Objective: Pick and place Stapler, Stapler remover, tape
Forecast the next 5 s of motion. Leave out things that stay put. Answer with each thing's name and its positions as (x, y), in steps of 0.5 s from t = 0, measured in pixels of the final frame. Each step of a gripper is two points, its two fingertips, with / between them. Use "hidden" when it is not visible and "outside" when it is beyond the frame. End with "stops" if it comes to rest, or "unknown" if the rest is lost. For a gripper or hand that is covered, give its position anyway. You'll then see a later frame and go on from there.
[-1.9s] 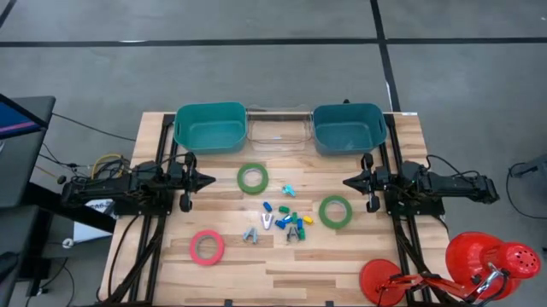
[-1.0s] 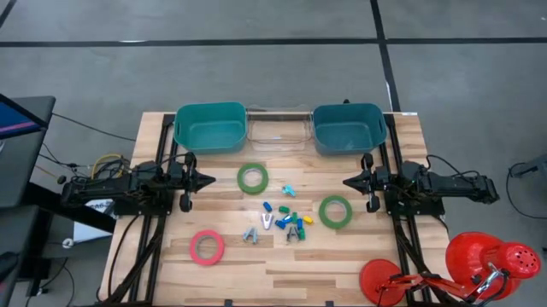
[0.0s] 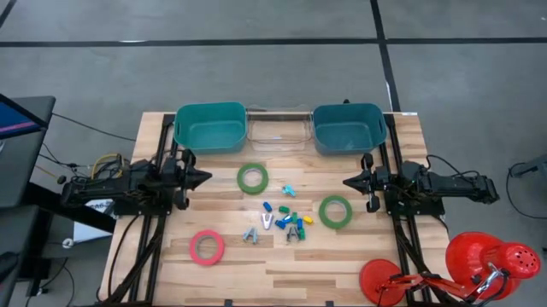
robot's left gripper: (212, 175)/(212, 175) (208, 172)/(208, 172) (217, 171)/(217, 172) (230, 167)/(230, 168) (234, 173)/(234, 173) (238, 189)/(238, 190) (241, 203)/(241, 203) (243, 200)/(243, 200) (248, 198)/(248, 198) (249, 191)/(249, 194) (250, 178)/(249, 192)

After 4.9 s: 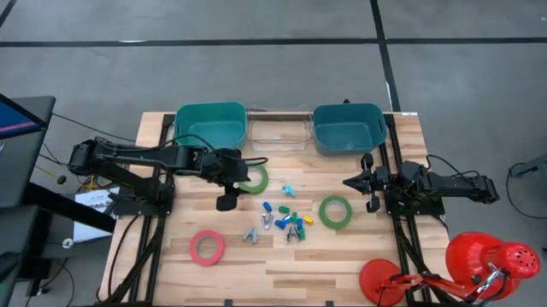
green tape roll: (252, 178) (252, 178) (252, 178) (252, 178) (252, 178) (252, 178) (252, 178) (250, 177) (250, 176) (252, 172) (259, 165)
robot's left gripper: (250, 182)/(249, 193) (251, 176)/(250, 193) (249, 183)/(247, 200) (250, 182)/(248, 197) (253, 181)/(252, 196) (250, 180)/(249, 195) (247, 182)/(246, 196) (247, 186)/(246, 193) (249, 186)/(249, 191) (253, 183)/(253, 188) (260, 175)/(259, 181)

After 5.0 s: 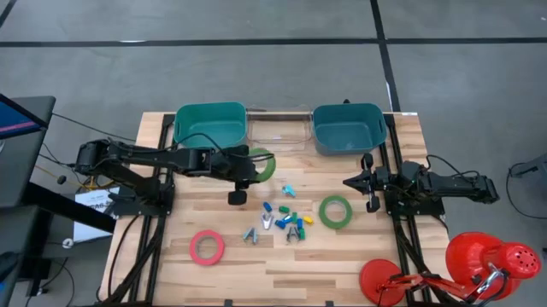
green tape roll: (259, 165) (265, 142) (264, 130) (246, 124) (233, 119) (229, 117) (235, 119) (225, 119) (217, 125) (209, 131) (208, 136)
robot's left gripper: (260, 175)/(259, 181) (267, 152)/(268, 158) (268, 141)/(269, 146) (250, 131)/(252, 136) (236, 127)/(238, 132) (235, 126)/(237, 131) (240, 127)/(242, 132) (229, 129)/(231, 134) (222, 131)/(224, 136) (216, 140)/(218, 144) (211, 133)/(215, 140)

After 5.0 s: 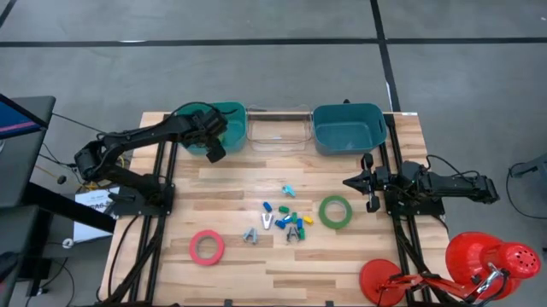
robot's left gripper: (211, 133)/(215, 140) (215, 127)/(222, 139) (230, 141)/(235, 155) (243, 154)/(246, 168) (252, 178)/(253, 192) (249, 192)/(254, 202) (245, 216)/(250, 223) (245, 223)/(250, 229) (240, 224)/(249, 230) (238, 229)/(247, 236) (238, 230)/(247, 237)

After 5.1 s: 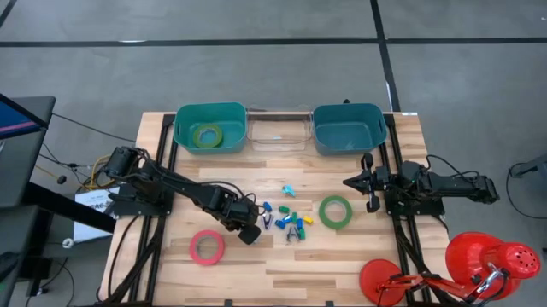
gray-blue staple remover: (250, 235) hidden hidden hidden hidden (263, 219) (268, 203) (275, 161) (267, 135) (259, 121) (262, 123)
robot's left gripper: (238, 230)/(247, 237) (239, 233)/(247, 238) (241, 234)/(245, 238) (243, 235)/(244, 236) (245, 236)/(245, 236) (253, 219)/(253, 219) (262, 200)/(262, 200) (268, 161)/(268, 161) (259, 134)/(259, 134) (253, 122)/(253, 122) (256, 124)/(256, 124)

